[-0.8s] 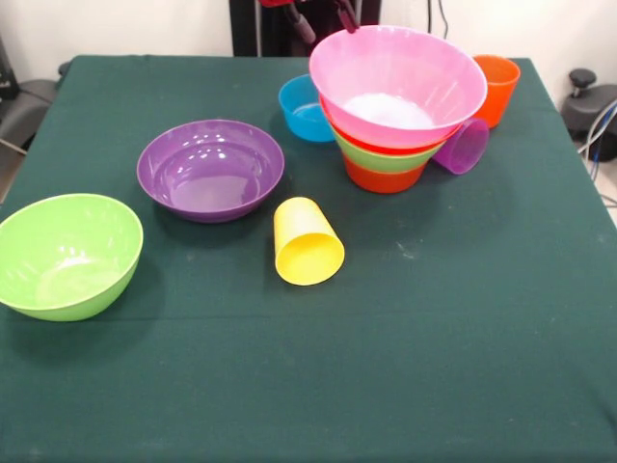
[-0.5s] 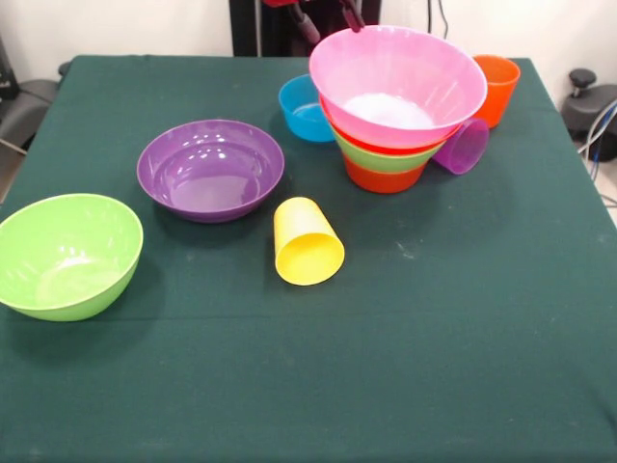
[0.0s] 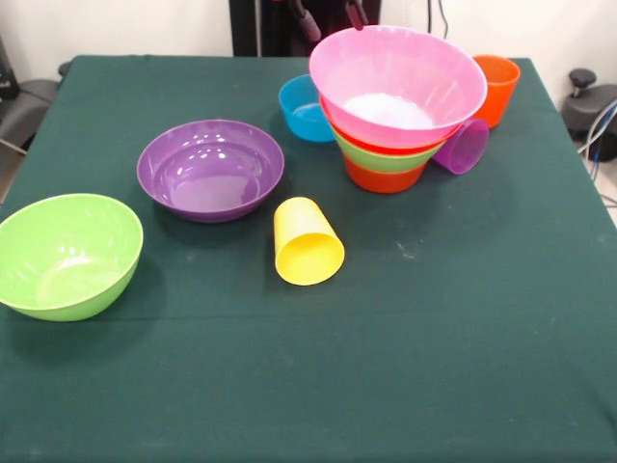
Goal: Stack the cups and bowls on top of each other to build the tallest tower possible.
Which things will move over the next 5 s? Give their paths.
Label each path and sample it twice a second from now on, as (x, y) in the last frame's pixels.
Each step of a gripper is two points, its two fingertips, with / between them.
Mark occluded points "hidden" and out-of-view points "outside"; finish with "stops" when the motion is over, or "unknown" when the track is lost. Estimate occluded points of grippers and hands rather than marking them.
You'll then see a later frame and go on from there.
black two-finger gripper: (316, 39)/(361, 27) (333, 48)/(385, 36) (337, 52)/(394, 40) (335, 52)/(392, 41) (335, 52)/(391, 41) (334, 52)/(390, 41) (333, 53)/(389, 41) (332, 54)/(388, 42) (331, 54)/(388, 42) stops

